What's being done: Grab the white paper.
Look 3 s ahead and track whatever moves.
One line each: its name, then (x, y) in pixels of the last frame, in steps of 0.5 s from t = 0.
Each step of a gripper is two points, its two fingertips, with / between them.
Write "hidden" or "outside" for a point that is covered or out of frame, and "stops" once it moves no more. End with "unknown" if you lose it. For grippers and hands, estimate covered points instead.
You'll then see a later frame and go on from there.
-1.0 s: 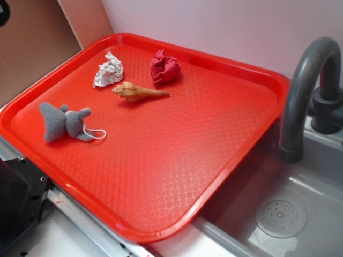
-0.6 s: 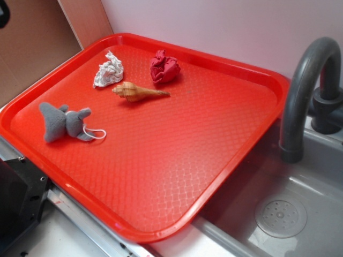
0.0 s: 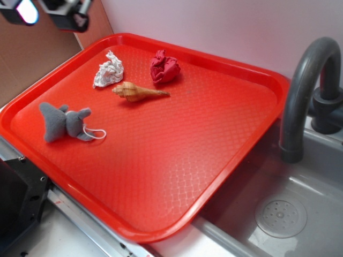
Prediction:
crumpled white paper: (109, 71) (109, 71) (109, 71) (108, 72) (104, 75) (95, 43) (90, 8)
robot's right gripper: (33, 21)/(73, 25) (60, 36)/(97, 40) (77, 49)/(110, 53) (104, 68)/(132, 69) (109, 71)/(127, 71) (101, 36)/(114, 38) outside

